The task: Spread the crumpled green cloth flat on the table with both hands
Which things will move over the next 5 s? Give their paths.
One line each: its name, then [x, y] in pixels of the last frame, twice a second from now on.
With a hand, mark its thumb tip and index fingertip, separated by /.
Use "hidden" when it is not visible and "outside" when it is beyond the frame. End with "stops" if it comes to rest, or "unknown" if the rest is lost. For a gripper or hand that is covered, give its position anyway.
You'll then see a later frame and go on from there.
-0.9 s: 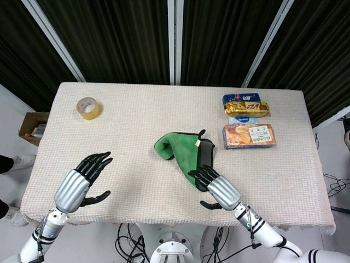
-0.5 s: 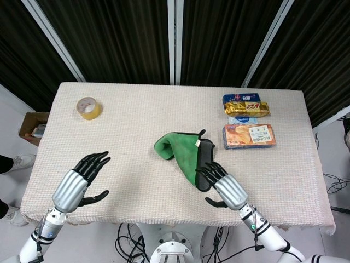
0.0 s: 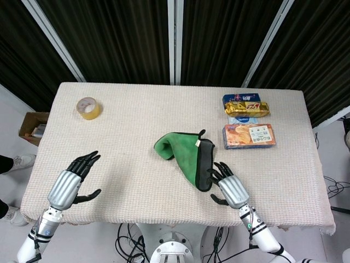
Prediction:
green and grey cloth: [189, 155] [189, 155] [188, 154] [189, 157] [189, 158] [189, 159] [189, 160] [190, 160] [190, 160] [188, 158] [174, 146]
left robot hand: [100, 190]/[100, 156] [100, 190]/[98, 155] [100, 187]/[98, 152] [125, 164]/[135, 139] [151, 155]/[164, 133] [170, 148]/[183, 131] [179, 148]/[190, 134] [187, 148]/[197, 137] [188, 150]/[195, 140] [187, 138]/[190, 138] [160, 128]/[163, 123]
right robot hand: [211, 195]/[208, 179] [207, 193]/[204, 179] [207, 185]/[203, 178] [209, 187]/[206, 179] [202, 189]/[198, 182] [197, 191]/[192, 184] [194, 192]/[189, 185] [192, 193]/[186, 186] [191, 192]/[186, 185] [196, 187]/[191, 180] [195, 163]/[191, 156]

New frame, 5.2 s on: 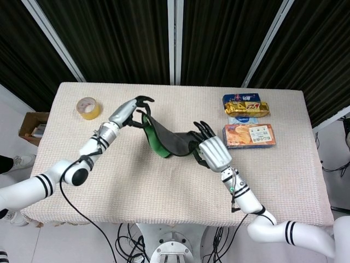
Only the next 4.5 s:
green and grey cloth: [167, 140] [155, 125] [157, 134] [154, 153] [155, 159] [154, 164] [155, 170] stops
left robot hand: [147, 124]/[149, 116] [129, 106]/[132, 96] [122, 131]/[124, 123] [114, 170]/[118, 161] [115, 182]/[118, 174] [112, 188]/[114, 182] [111, 192]/[116, 174] [105, 188]/[110, 159] [100, 184]/[103, 154] [98, 186]/[100, 155]
right robot hand: [194, 151]/[190, 145] [190, 126]/[185, 117] [194, 140]/[189, 132] [195, 167]/[190, 162] [196, 179]/[190, 172] [192, 187]/[186, 182] [199, 195]/[184, 179] [199, 174]/[182, 157] [187, 158]/[173, 144] [183, 154]/[170, 139]

